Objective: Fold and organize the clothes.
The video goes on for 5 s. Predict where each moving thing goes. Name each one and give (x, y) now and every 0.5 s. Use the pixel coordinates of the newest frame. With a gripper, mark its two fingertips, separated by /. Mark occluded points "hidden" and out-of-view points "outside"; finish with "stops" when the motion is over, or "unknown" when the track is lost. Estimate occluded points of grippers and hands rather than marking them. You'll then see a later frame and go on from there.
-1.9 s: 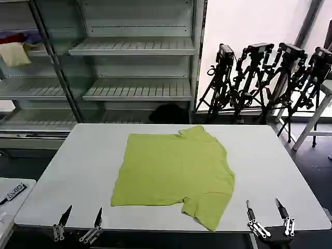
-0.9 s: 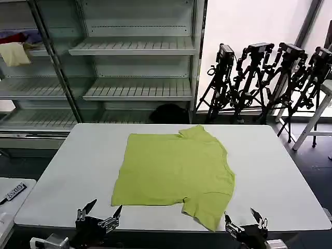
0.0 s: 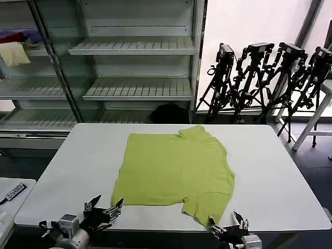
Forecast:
green T-shirt: (176, 170) (176, 170) (176, 170) (177, 170) (177, 169) (177, 164) (176, 161) (176, 159) stops
robot's left gripper: (102, 194)/(121, 196) (113, 199)/(114, 199) (115, 200)/(115, 200) (113, 196)/(113, 196) (112, 188)/(112, 188) (117, 173)/(117, 173) (120, 163)/(120, 163) (121, 162)/(122, 162) (112, 160)/(129, 160) (107, 158)/(125, 158) (111, 174)/(130, 175)
robot's right gripper: (211, 213)/(231, 209) (219, 212)/(219, 211) (219, 210)/(219, 210) (223, 207)/(223, 207) (228, 194)/(228, 194) (226, 171)/(226, 171) (217, 159)/(217, 159) (206, 156)/(223, 150) (206, 150)/(223, 144) (211, 151)/(228, 145) (225, 165)/(244, 160)

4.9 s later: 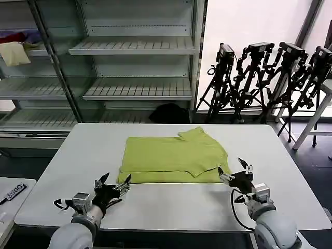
green T-shirt: (176, 158) (176, 158) (176, 158) (176, 158) (176, 159) (175, 160) (173, 166) (171, 179) (168, 188) (167, 191) (167, 191)
robot's left gripper: (110, 171)/(128, 172) (112, 178)/(130, 180) (113, 176)/(131, 177) (119, 175)/(122, 175) (120, 178)/(120, 178) (119, 177)/(119, 177) (113, 178)/(113, 178) (106, 191)/(107, 191) (97, 211)/(105, 211) (88, 214)/(110, 214) (86, 200)/(109, 200)
robot's right gripper: (222, 164)/(240, 159) (229, 172)/(247, 168) (230, 175)/(241, 172) (230, 175)/(237, 173) (232, 176)/(232, 176) (234, 173)/(234, 173) (235, 177)/(235, 177) (234, 194)/(234, 194) (234, 209)/(234, 209) (223, 220)/(241, 212) (228, 207)/(247, 200)

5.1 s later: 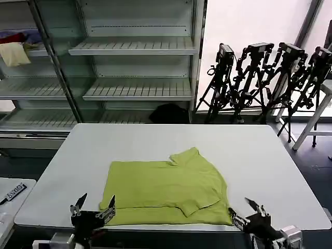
robot's left gripper: (88, 195)/(111, 196) (102, 170)/(123, 172) (103, 159)/(122, 161) (101, 158)/(118, 159) (101, 159)/(117, 161) (101, 160)/(117, 162) (112, 165)/(113, 165) (113, 164)/(113, 164) (114, 156)/(114, 156) (113, 158)/(113, 158) (115, 163)/(115, 163)
robot's right gripper: (228, 200)/(248, 193) (225, 158)/(243, 154) (198, 136)/(213, 132) (188, 138)/(202, 133) (188, 146)/(201, 141) (187, 151)/(198, 147) (193, 152)/(193, 152) (192, 148)/(192, 148) (196, 145)/(196, 145) (201, 148)/(201, 148) (203, 159)/(203, 159)

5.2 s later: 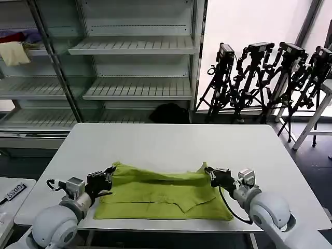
green T-shirt: (164, 193) (165, 197) (166, 200) (167, 200) (167, 200) (167, 200) (167, 200) (167, 200) (161, 199) (152, 198) (126, 195)
robot's left gripper: (114, 165)/(115, 165) (115, 178)/(116, 179) (106, 181)/(124, 188) (99, 183)/(117, 191) (96, 184)/(117, 192) (93, 180)/(115, 181) (94, 191)/(114, 187) (109, 194)/(109, 194) (112, 195)/(112, 195) (101, 186)/(101, 186) (64, 175)/(64, 175)
robot's right gripper: (204, 166)/(204, 166) (207, 179)/(207, 179) (201, 191)/(216, 182) (214, 185)/(232, 180) (228, 177)/(249, 174) (237, 184)/(260, 181) (248, 188)/(271, 186) (254, 186)/(276, 185) (258, 180)/(280, 181) (258, 178)/(280, 179) (257, 178)/(278, 178)

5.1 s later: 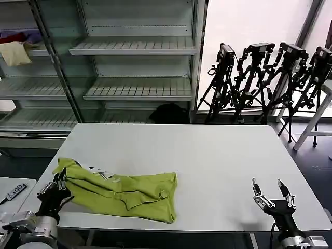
green T-shirt: (120, 195) (141, 195) (143, 196) (145, 197) (145, 197) (145, 197) (145, 197) (145, 197) (145, 197) (142, 197) (128, 194)
robot's left gripper: (61, 171)/(61, 171) (115, 167)/(115, 167) (146, 176)/(165, 180) (154, 178)/(173, 183) (141, 176)/(161, 181) (110, 184)/(129, 186) (110, 187)/(128, 186) (114, 187)/(131, 185) (125, 188)/(125, 188) (118, 184)/(118, 184) (108, 179)/(108, 179)

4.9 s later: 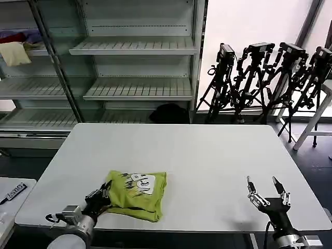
green T-shirt: (133, 196) (90, 182) (80, 175) (100, 174) (110, 174) (113, 174) (113, 174) (113, 174) (113, 174) (115, 173) (119, 172)
robot's left gripper: (111, 181)/(111, 181) (74, 175)/(74, 175) (52, 131)/(52, 131) (124, 164)/(125, 164) (127, 156)/(144, 160) (117, 149)/(138, 156) (103, 150)/(127, 157) (102, 153)/(125, 159) stops
robot's right gripper: (251, 176)/(273, 176) (251, 175)/(273, 175) (251, 176)/(272, 176) (252, 176)/(273, 176) (247, 174)/(269, 174) (220, 166)/(240, 164) (164, 163)/(180, 160) (142, 172)/(158, 168) (142, 173)/(142, 173) (138, 172)/(138, 172) (148, 167)/(148, 167)

